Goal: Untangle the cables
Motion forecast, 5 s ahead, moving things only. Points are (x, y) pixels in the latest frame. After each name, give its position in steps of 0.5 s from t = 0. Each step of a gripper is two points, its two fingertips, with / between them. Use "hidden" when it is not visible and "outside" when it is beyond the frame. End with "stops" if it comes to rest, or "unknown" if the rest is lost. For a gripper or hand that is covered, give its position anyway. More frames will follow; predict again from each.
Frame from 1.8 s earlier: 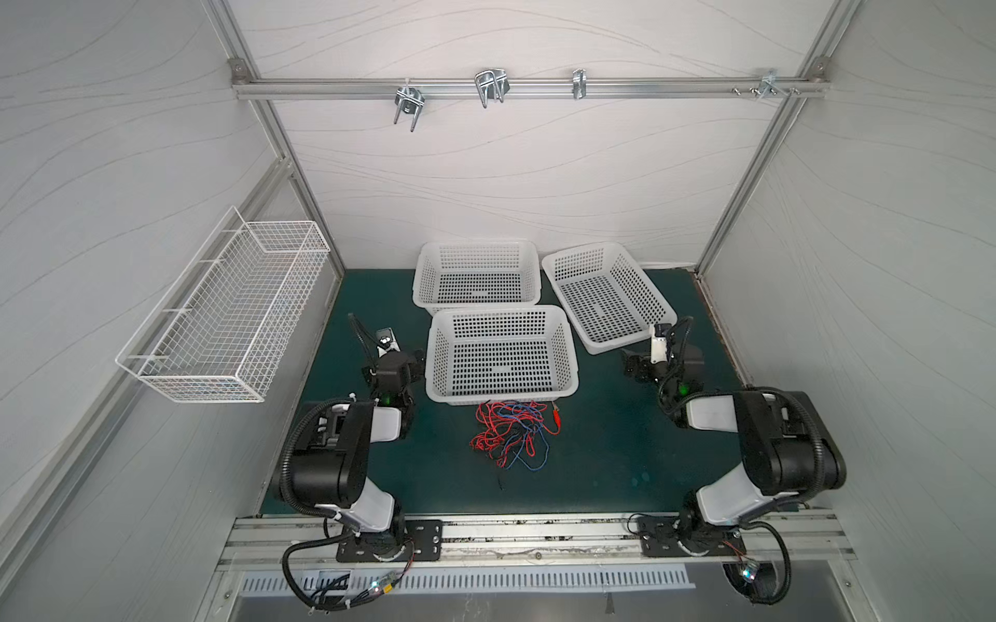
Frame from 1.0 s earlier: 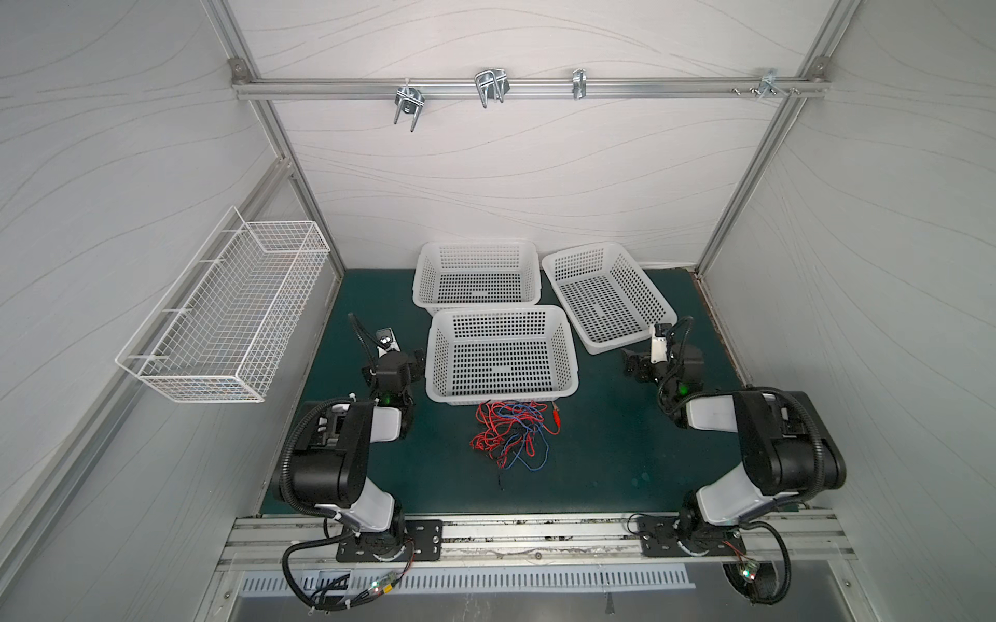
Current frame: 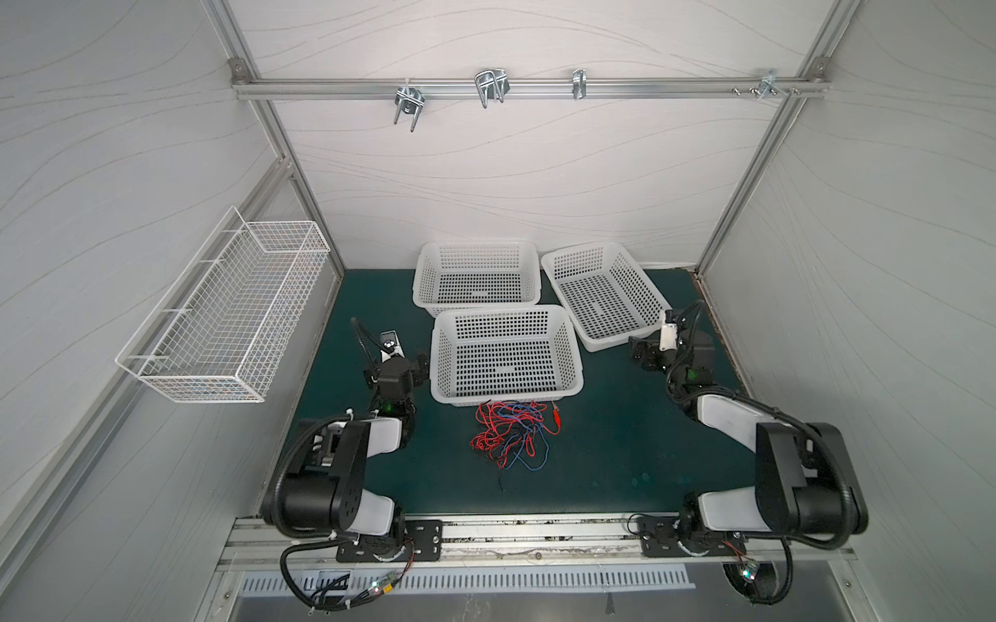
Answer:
white perforated basket: (506, 353) (506, 353) (506, 353) (506, 353) (506, 353) (494, 353) (449, 355) (426, 355) stops
red cable: (509, 426) (509, 426) (509, 426) (509, 426) (509, 426) (509, 426) (509, 426) (509, 426) (509, 426) (509, 427) (525, 414)
blue cable: (521, 418) (521, 418) (521, 418) (521, 418) (521, 418) (521, 418) (521, 418) (521, 418) (521, 418) (521, 417) (536, 401)
left gripper: (370, 373)/(426, 362) (387, 377)/(437, 368) (425, 397)/(466, 394) (476, 420)/(504, 432) (442, 409)/(478, 410) (415, 402)/(457, 395) (410, 406)/(450, 398) (413, 405)/(455, 396) (433, 403)/(473, 396) (457, 397)/(491, 393) (486, 392)/(509, 390)
right gripper: (630, 342)/(633, 361) (611, 360)/(617, 382) (581, 393)/(598, 417) (549, 426)/(573, 446) (554, 388)/(568, 405) (545, 361)/(553, 374) (500, 361)/(510, 373) (492, 364)/(506, 376) (517, 395)/(533, 412) (532, 415)/(547, 433) (548, 399)/(557, 411)

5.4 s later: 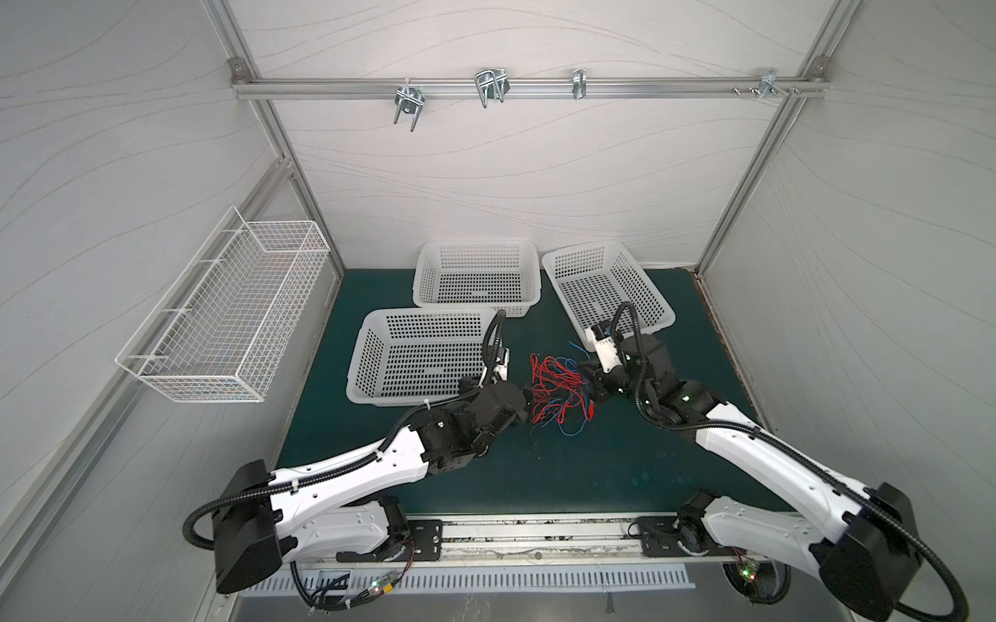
red cable: (557, 387) (556, 376) (551, 380) (550, 384) (553, 385) (560, 384) (570, 381) (580, 378) (585, 382) stops
blue cable: (565, 372) (561, 358) (558, 356) (560, 356) (563, 356) (564, 352) (563, 345) (562, 337) (536, 338) (508, 342) (475, 344)
blue cable: (566, 407) (567, 395) (557, 402) (560, 403) (568, 398) (574, 399) (579, 402) (584, 406) (586, 407) stops
black cable: (546, 404) (549, 393) (546, 395) (548, 397) (552, 398) (559, 398) (567, 399) (574, 400) (579, 399) (584, 394) (590, 390)
left gripper: (514, 392)/(531, 397) (549, 389)/(563, 406) (570, 376)/(579, 393) (576, 362)/(583, 375) (579, 350)/(585, 358) (573, 340)/(578, 346) (561, 332)/(566, 338) (549, 323)/(554, 330) (502, 325)/(507, 332) (460, 332)/(465, 338) (420, 338)/(425, 344)
right gripper: (580, 370)/(585, 378) (575, 346)/(580, 354) (574, 345)/(578, 353) (577, 359)/(582, 372) (582, 379)/(588, 399) (586, 388)/(592, 409) (591, 388)/(595, 407) (596, 389)/(598, 404) (603, 391)/(605, 400) (608, 390)/(610, 398) (613, 388)/(615, 396)

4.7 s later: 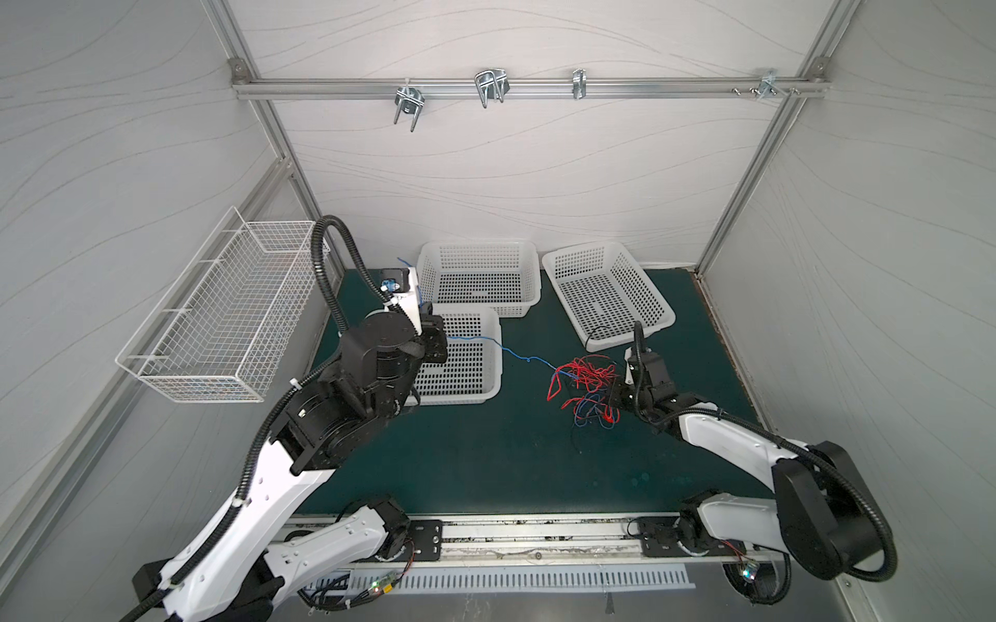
red cable: (587, 384) (588, 384) (601, 379) (578, 384) (573, 385) (570, 386) stops
blue cable: (495, 342) (465, 345) (383, 320) (439, 330) (437, 345) (436, 353) stops
black cable: (588, 389) (591, 390) (596, 395) (583, 406) (580, 407) (578, 407) (576, 407) (574, 407) stops
left gripper: (442, 333)/(447, 339) (409, 341)/(414, 347) (366, 339)/(372, 347) (431, 332)/(435, 338) (441, 341)/(445, 345) (442, 361)/(448, 363) (437, 377)/(448, 376) (433, 365)/(457, 360) (439, 353)/(465, 350) (473, 356)/(482, 374) (516, 378)/(518, 406)
right gripper: (610, 390)/(612, 398) (615, 387)/(616, 395) (616, 387)/(618, 395) (603, 392)/(605, 400) (601, 393)/(602, 401) (598, 393)/(600, 401) (597, 393)/(598, 401) (594, 392)/(596, 400) (592, 391)/(594, 399) (589, 384)/(590, 392) (588, 383)/(589, 390)

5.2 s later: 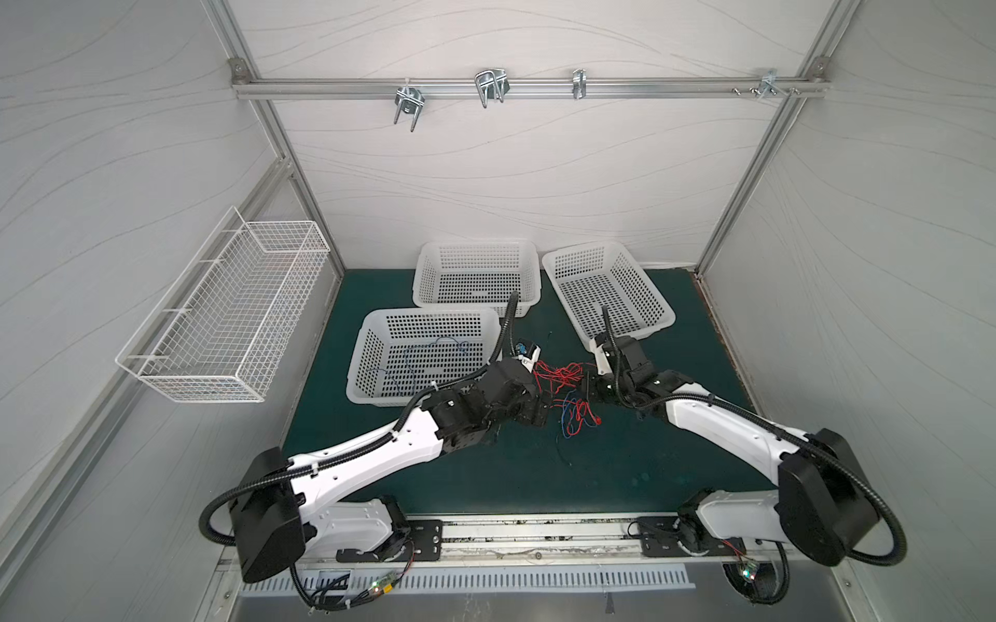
red cable: (565, 387) (559, 376) (561, 375) (563, 369) (564, 363) (571, 373) (576, 388) (576, 393) stops
blue cable: (571, 412) (566, 409) (565, 408) (566, 404) (561, 393) (544, 377) (505, 361) (459, 344) (453, 349) (448, 354) (447, 360)
black cable: (566, 406) (562, 400) (562, 399) (563, 393) (564, 386) (567, 384) (565, 391) (560, 398) (555, 398) stops
left gripper: (540, 397)/(542, 425) (560, 409)/(552, 435) (566, 415)/(554, 437) (570, 416)/(563, 427) (569, 403)/(564, 409) (538, 389)/(536, 396) (489, 389)/(489, 396) (440, 390)/(444, 397) (444, 379)/(448, 384) (447, 368)/(452, 371) (439, 372)/(446, 373)
right gripper: (588, 384)/(590, 392) (585, 379)/(587, 387) (586, 379)/(587, 387) (588, 380)/(590, 388) (589, 381)/(590, 389) (593, 386)/(595, 394) (598, 389)/(600, 400) (601, 390)/(604, 406) stops

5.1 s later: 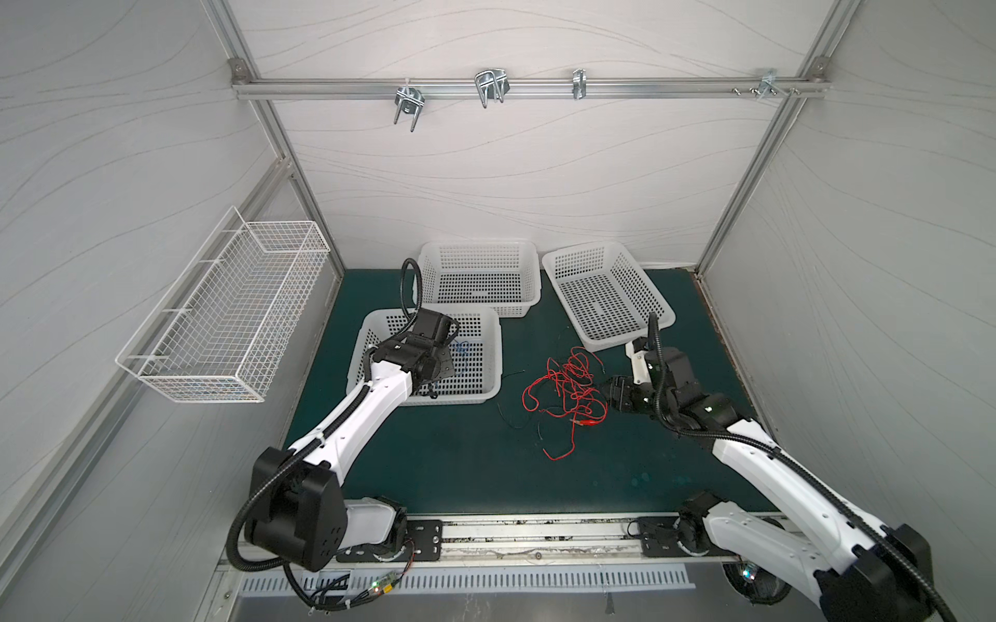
red cable: (570, 397) (570, 397) (570, 397) (570, 397) (570, 397) (570, 397) (571, 392) (557, 374) (560, 379) (567, 384) (567, 384)
black cable: (549, 398) (549, 398) (549, 398) (549, 398) (549, 398) (549, 398) (549, 391) (541, 373) stops
left gripper: (437, 373)/(445, 373) (433, 378)/(458, 372) (469, 346)/(471, 372) (513, 370)/(513, 398) (527, 378)/(526, 406) (525, 379)/(523, 407) (523, 378)/(522, 405) (539, 361)/(535, 388) (565, 347)/(558, 373) (570, 338)/(564, 362) (571, 335)/(566, 354)
right gripper: (604, 383)/(607, 407) (596, 387)/(599, 414) (593, 390)/(597, 414) (589, 381)/(593, 405) (569, 353)/(574, 376) (555, 346)/(563, 359) (558, 328)/(563, 336) (564, 308)/(567, 316) (565, 303)/(568, 311) (567, 306)/(571, 316) (571, 319)/(576, 333)

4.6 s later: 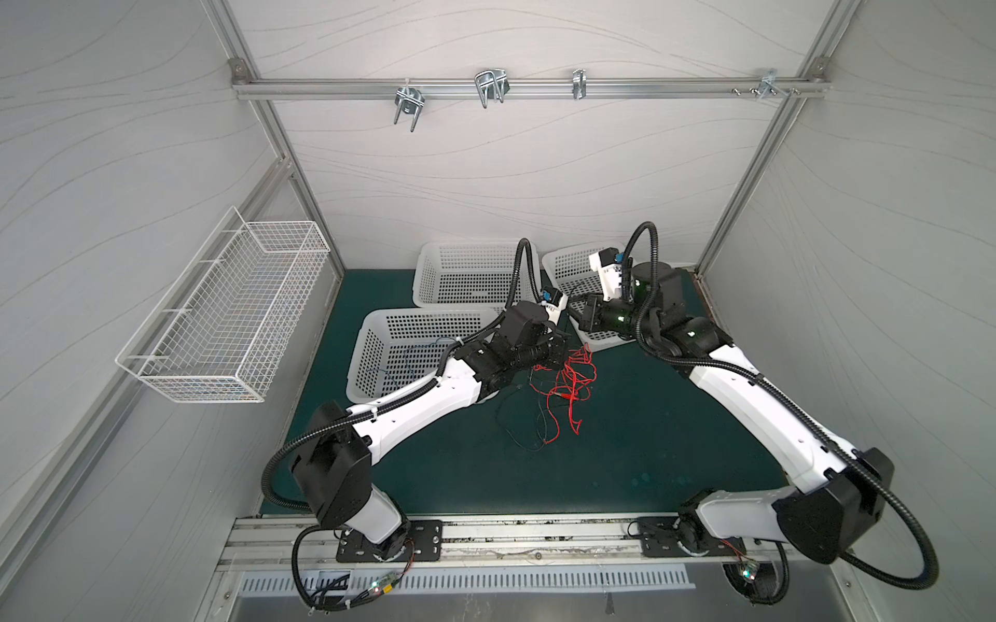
red cable: (568, 384) (567, 383) (566, 383) (563, 383) (563, 387) (568, 384) (578, 384) (582, 388) (586, 392) stops
black cable: (542, 376) (542, 378) (542, 379) (543, 378) (542, 360) (536, 321) (486, 313) (494, 320) (506, 328) (518, 336) (518, 332)
left gripper: (570, 336)/(563, 359) (571, 335)/(566, 352) (572, 333)/(569, 344) (573, 328)/(571, 336) (567, 305)/(565, 313) (521, 295)/(521, 304) (457, 300)/(459, 309) (471, 307)/(472, 316) (490, 314)/(490, 323) (509, 322)/(509, 330) (503, 328)/(503, 335)
right gripper: (568, 306)/(573, 317) (572, 324)/(577, 339) (577, 341)/(581, 360) (580, 351)/(585, 373) (589, 366)/(592, 379) (599, 371)/(600, 379) (612, 372)/(615, 382) (588, 373)/(593, 385) (561, 374)/(568, 388) (534, 375)/(543, 390) (534, 356)/(541, 369)

